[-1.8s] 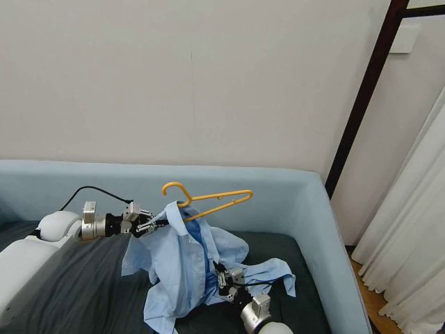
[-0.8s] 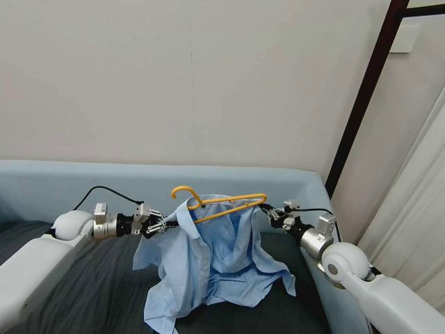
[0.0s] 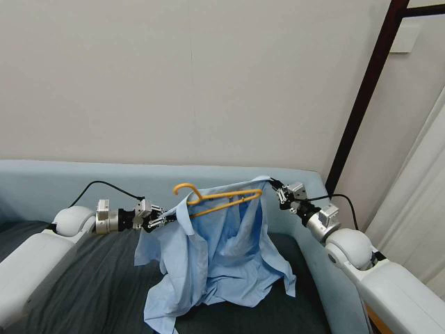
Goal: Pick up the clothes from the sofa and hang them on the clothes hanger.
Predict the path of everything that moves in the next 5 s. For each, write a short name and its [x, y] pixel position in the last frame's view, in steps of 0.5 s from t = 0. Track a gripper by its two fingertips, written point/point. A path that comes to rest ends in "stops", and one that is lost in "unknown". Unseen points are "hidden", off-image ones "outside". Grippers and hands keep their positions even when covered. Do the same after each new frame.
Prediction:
light blue shirt: [210, 254] [210, 253] [209, 252] [212, 254] [217, 255] [217, 249] [221, 249] [221, 255] [218, 266] [218, 275] [221, 279]
yellow clothes hanger: [198, 203] [199, 202] [197, 204] [212, 208] [211, 203] [211, 195] [211, 194] [211, 203] [210, 220] [213, 234] [219, 240]
robot's left gripper: [180, 216]/[181, 216] [180, 213]/[180, 214] [178, 215]/[178, 216] [192, 221]/[192, 222] [193, 217]/[193, 218] [192, 206]/[193, 207] [194, 209]/[195, 210] [191, 210]/[191, 210] [185, 221]/[185, 222] [194, 239]/[194, 239] [201, 242]/[200, 242]
robot's right gripper: [270, 181]/[269, 181] [276, 176]/[276, 176] [267, 177]/[267, 177] [233, 200]/[233, 200] [224, 215]/[223, 215] [217, 243]/[217, 243] [221, 220]/[214, 236] [262, 178]/[244, 199] [263, 204]/[256, 236] [259, 233]/[256, 256] [254, 249]/[254, 255]

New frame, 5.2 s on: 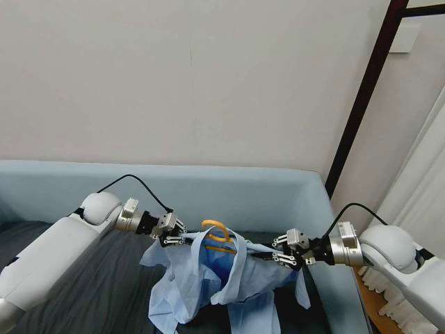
light blue shirt: [222, 280] [228, 261] [237, 244] [248, 228] [286, 202] [299, 188] [294, 173] [278, 197] [271, 202] stops
yellow clothes hanger: [220, 241] [229, 211] [242, 182] [257, 154] [276, 125] [297, 106] [289, 97] [268, 127] [263, 131] stops
robot's left gripper: [200, 241]/[200, 242] [192, 211]/[190, 223] [172, 167]/[179, 191] [166, 183]/[191, 197] [177, 215]/[203, 229] [191, 239]/[215, 255] [204, 219]/[227, 234] [207, 173]/[229, 179] [237, 150]/[260, 153] [227, 170]/[249, 176] [240, 164]/[263, 170]
robot's right gripper: [255, 252]/[255, 254] [262, 232]/[262, 234] [268, 201]/[267, 203] [288, 172]/[286, 173] [300, 153]/[298, 154] [322, 125]/[320, 125] [316, 119]/[314, 119] [293, 147]/[292, 147] [291, 150]/[289, 151] [293, 146]/[291, 147] [292, 147]/[290, 147]

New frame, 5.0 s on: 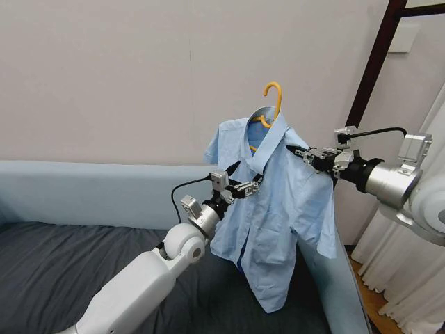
light blue shirt: [271, 200] [307, 185] [359, 168] [388, 167] [383, 161] [373, 139] [372, 132] [370, 136] stops
yellow clothes hanger: [264, 129] [315, 104] [390, 68] [433, 63] [424, 64] [410, 43] [414, 39] [411, 45] [407, 48] stops
robot's left gripper: [240, 164]/[263, 170] [202, 193]/[225, 199] [192, 199]/[216, 204] [191, 193]/[215, 199] [191, 194]/[215, 200] [189, 196]/[213, 201] [187, 196]/[211, 200] [188, 196]/[212, 201] [180, 202]/[204, 204] [152, 218]/[179, 217] [141, 239]/[171, 235]
robot's right gripper: [292, 147]/[290, 147] [340, 122]/[337, 122] [422, 84]/[418, 84] outside [429, 93]/[425, 93] [418, 60]/[414, 60] [423, 48]/[419, 48] [412, 69]/[409, 68] [423, 63]/[398, 62] [347, 158]/[319, 157] [330, 221]/[300, 224]

